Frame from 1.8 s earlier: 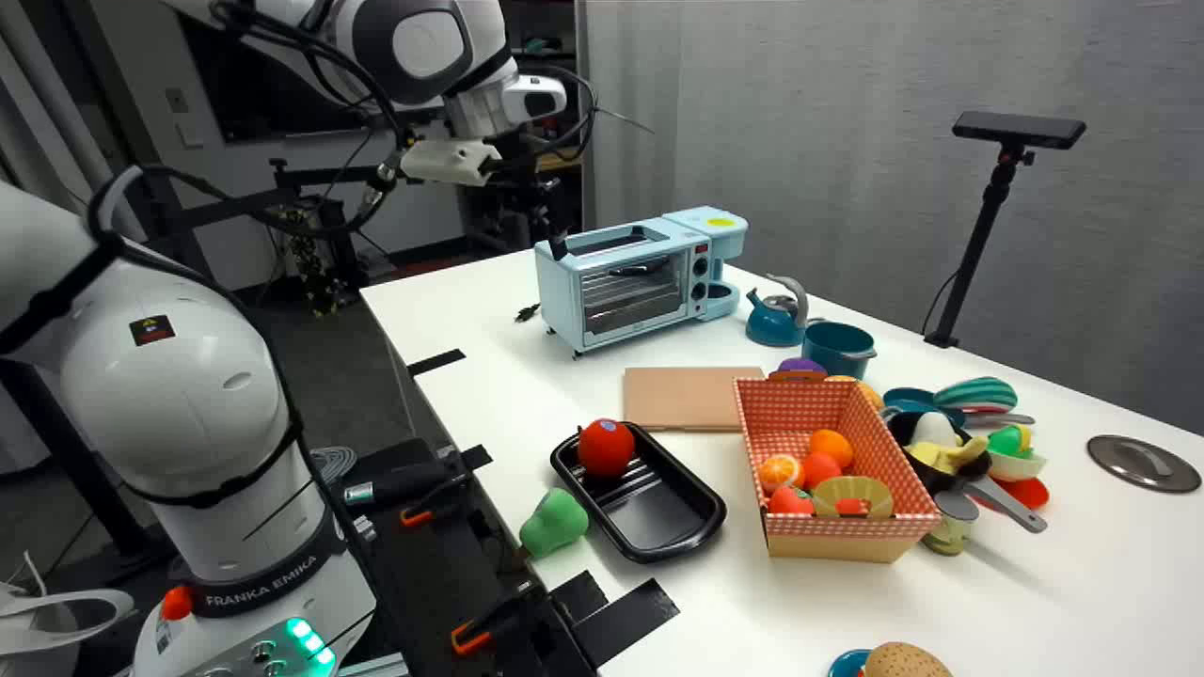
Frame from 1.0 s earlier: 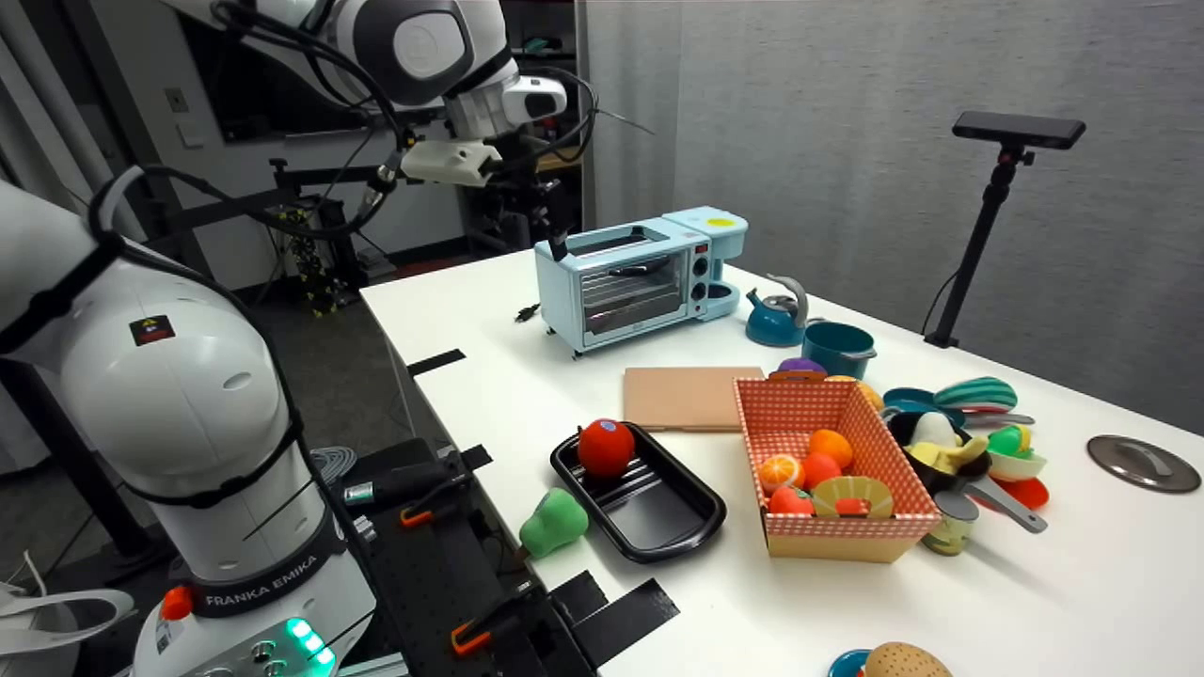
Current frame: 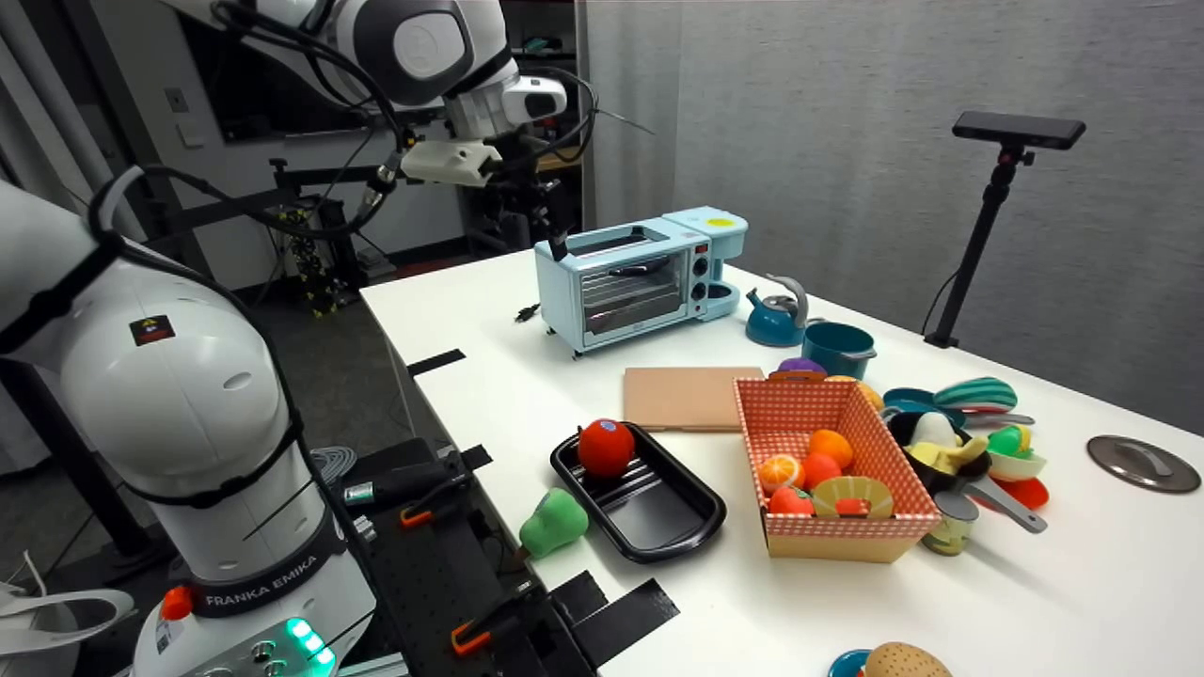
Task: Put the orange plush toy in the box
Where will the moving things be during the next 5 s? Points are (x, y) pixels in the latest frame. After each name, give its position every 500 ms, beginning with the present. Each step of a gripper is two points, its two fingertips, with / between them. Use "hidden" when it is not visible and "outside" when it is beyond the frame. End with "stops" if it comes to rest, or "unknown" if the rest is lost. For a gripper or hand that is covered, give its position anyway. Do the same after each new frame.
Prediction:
gripper: (561, 256)/(517, 246) (561, 256)/(517, 246) (561, 256)/(517, 246) (561, 256)/(517, 246) (561, 256)/(517, 246) (561, 256)/(517, 246) (561, 256)/(517, 246) (561, 256)/(517, 246) (561, 258)/(517, 248) (561, 258)/(517, 248) (517, 306)/(480, 295)

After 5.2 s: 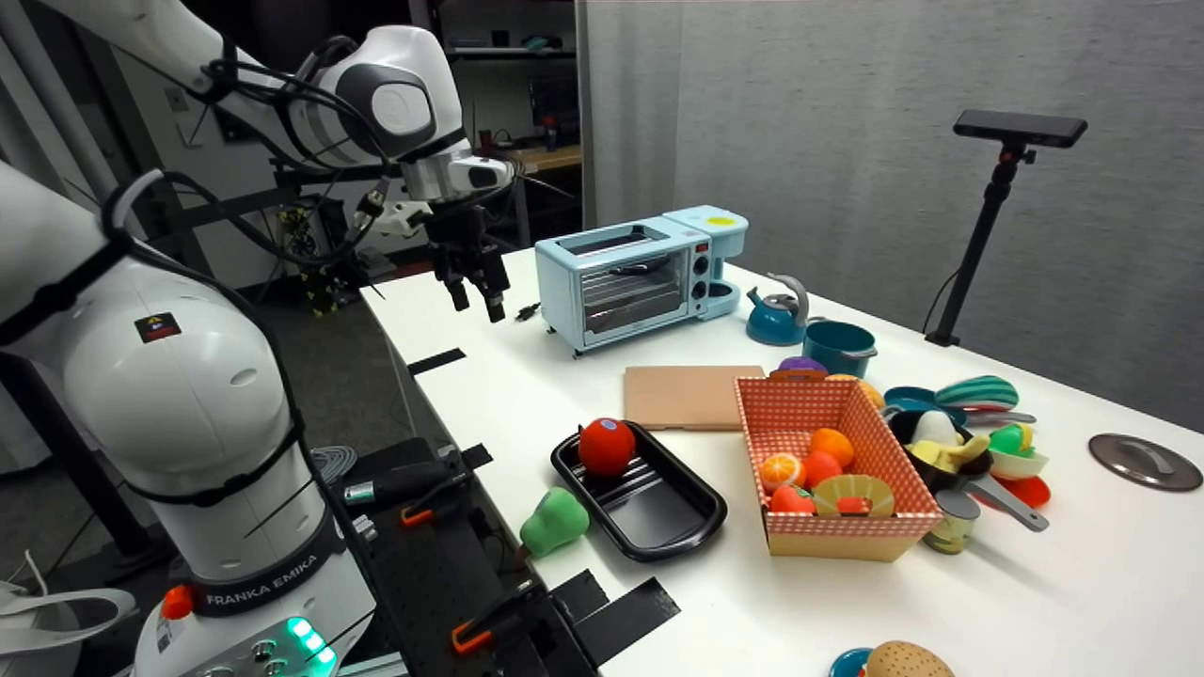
gripper: (499, 318)/(466, 308) (499, 320)/(467, 310) (499, 320)/(467, 310) (499, 320)/(467, 310) (499, 320)/(467, 310) (523, 317)/(488, 316) (577, 311)/(544, 315) (611, 330)/(582, 331) (618, 351)/(588, 352) (626, 377)/(596, 378) (626, 410)/(593, 412)

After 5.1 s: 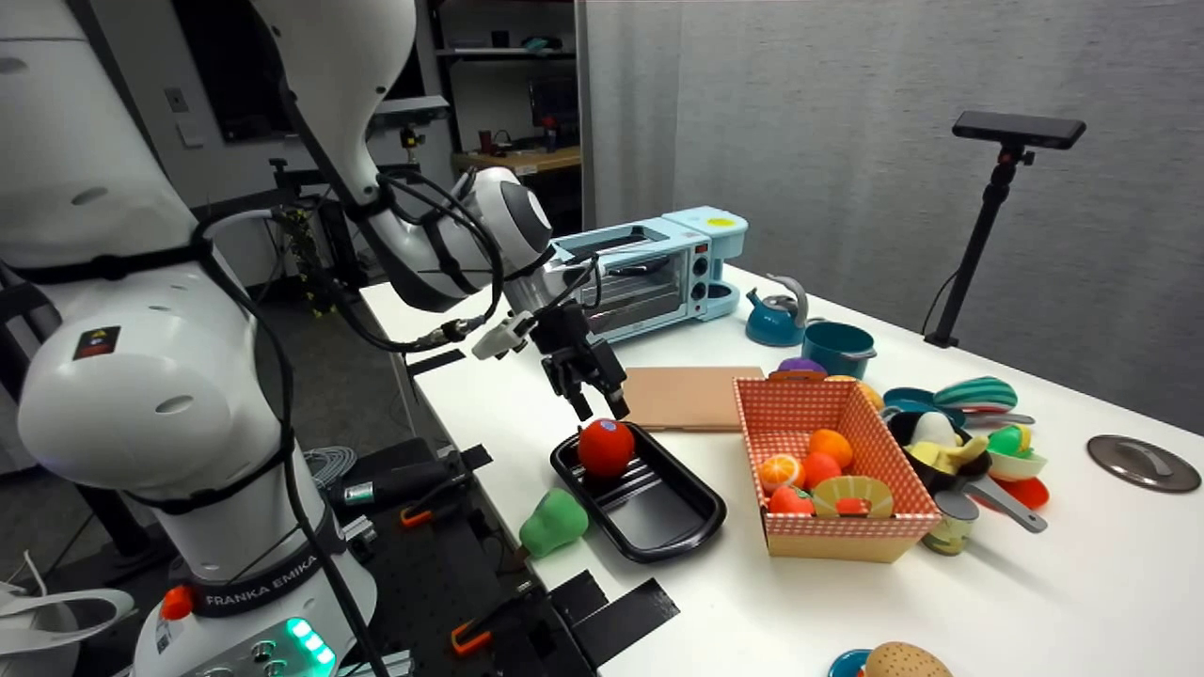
round red-orange plush toy: (606, 448) (606, 449) (610, 449) (611, 449) (619, 435) (649, 395) (698, 359) (742, 349) (769, 347) (769, 361) (772, 393)
gripper: (622, 414)/(589, 416) (603, 430)/(569, 431) (615, 442)/(582, 441) (623, 441)/(594, 439) (623, 436)/(610, 435) (652, 388)/(645, 386) (705, 353)/(698, 352) (748, 346)/(741, 344) (776, 343)/(768, 340) (777, 350)/(765, 345) (781, 351)/(754, 338)

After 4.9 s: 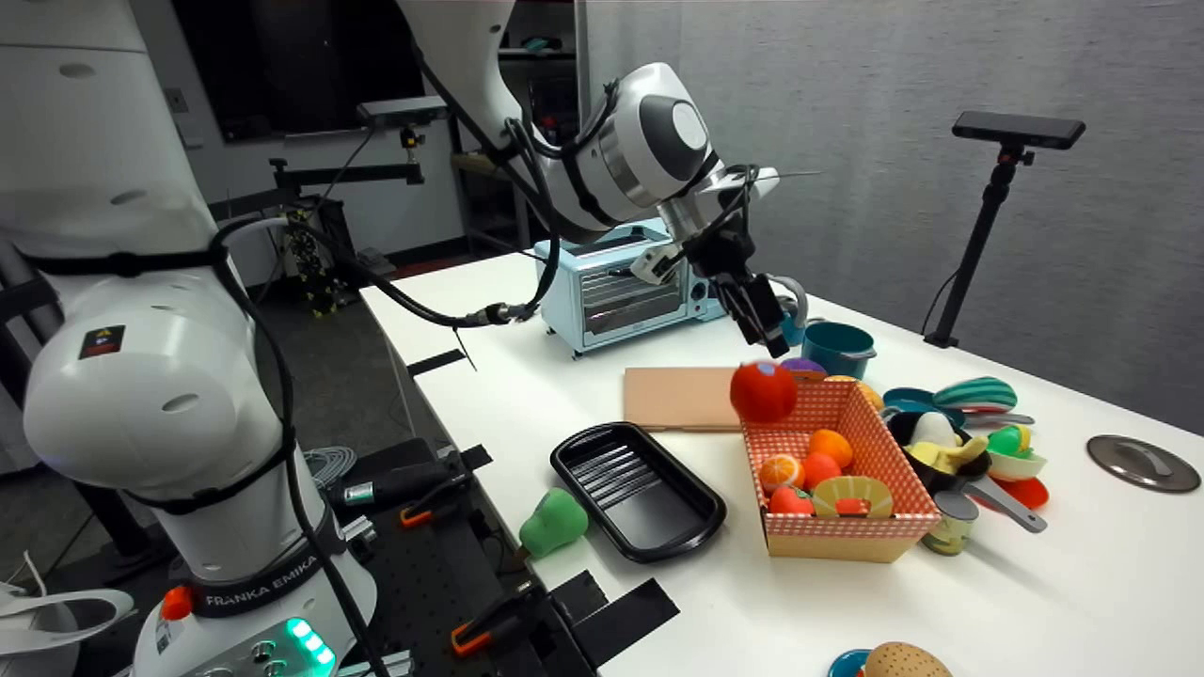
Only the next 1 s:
round red-orange plush toy: (764, 391) (793, 398) (822, 405)

